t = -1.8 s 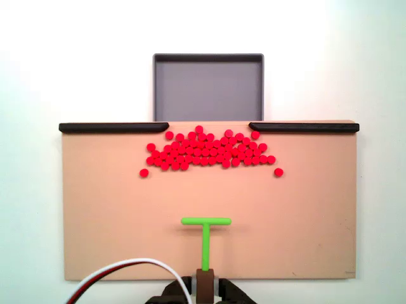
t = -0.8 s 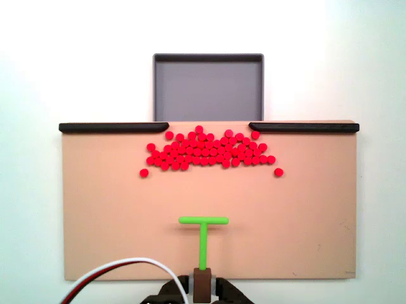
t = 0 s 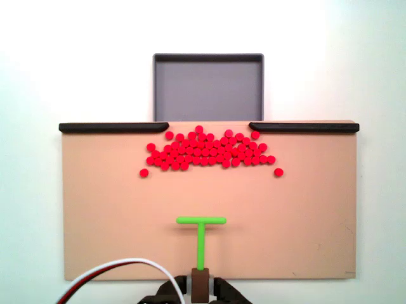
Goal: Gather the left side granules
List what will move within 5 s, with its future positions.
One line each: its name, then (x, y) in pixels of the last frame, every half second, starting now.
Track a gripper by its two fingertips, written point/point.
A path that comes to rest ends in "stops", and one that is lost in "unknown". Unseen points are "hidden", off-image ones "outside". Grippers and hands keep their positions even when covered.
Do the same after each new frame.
green T-shaped pusher: (201, 244) (200, 244) (196, 244) (175, 251) (154, 258) (136, 252) (119, 237) (101, 223) (88, 194) (108, 189) (108, 185)
black robot gripper: (187, 275)/(214, 277) (187, 275)/(213, 277) (182, 275)/(209, 277) (153, 278)/(177, 286) (123, 280)/(146, 295) (100, 269)/(119, 288) (81, 248)/(95, 269) (62, 227)/(70, 251) (48, 188)/(53, 213) (69, 181)/(73, 206) (70, 176)/(73, 201)

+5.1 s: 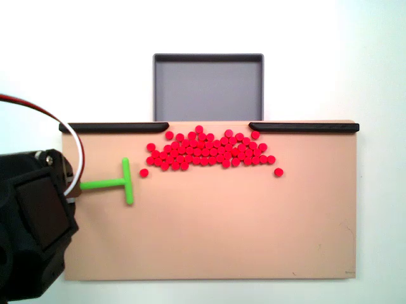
green T-shaped pusher: (107, 184) (107, 187) (105, 181) (105, 179) (112, 173) (128, 168) (140, 165) (148, 163) (150, 162) (152, 160) (155, 162)
pile of red granules: (207, 152) (207, 152) (207, 152) (207, 152) (207, 152) (209, 152) (211, 152) (213, 152) (214, 152) stops
black robot gripper: (69, 175)/(72, 200) (70, 179)/(74, 203) (70, 173)/(73, 198) (69, 171)/(73, 196) (76, 166)/(80, 191) (93, 160)/(97, 185) (105, 157)/(109, 181) (114, 154)/(118, 178) (116, 153)/(120, 177) (118, 152)/(122, 176) (121, 153)/(125, 178)

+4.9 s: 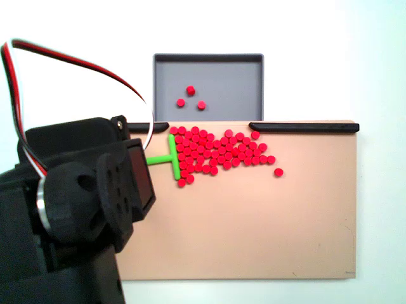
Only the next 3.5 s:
green T-shaped pusher: (155, 160) (155, 171) (108, 212) (145, 226) (183, 240) (210, 252) (213, 252) (216, 251)
black robot gripper: (122, 151)/(126, 176) (119, 161)/(122, 186) (65, 206)/(70, 234) (113, 237)/(127, 254) (161, 267)/(183, 275) (196, 291)/(226, 291) (198, 290)/(228, 290) (200, 289)/(230, 290)

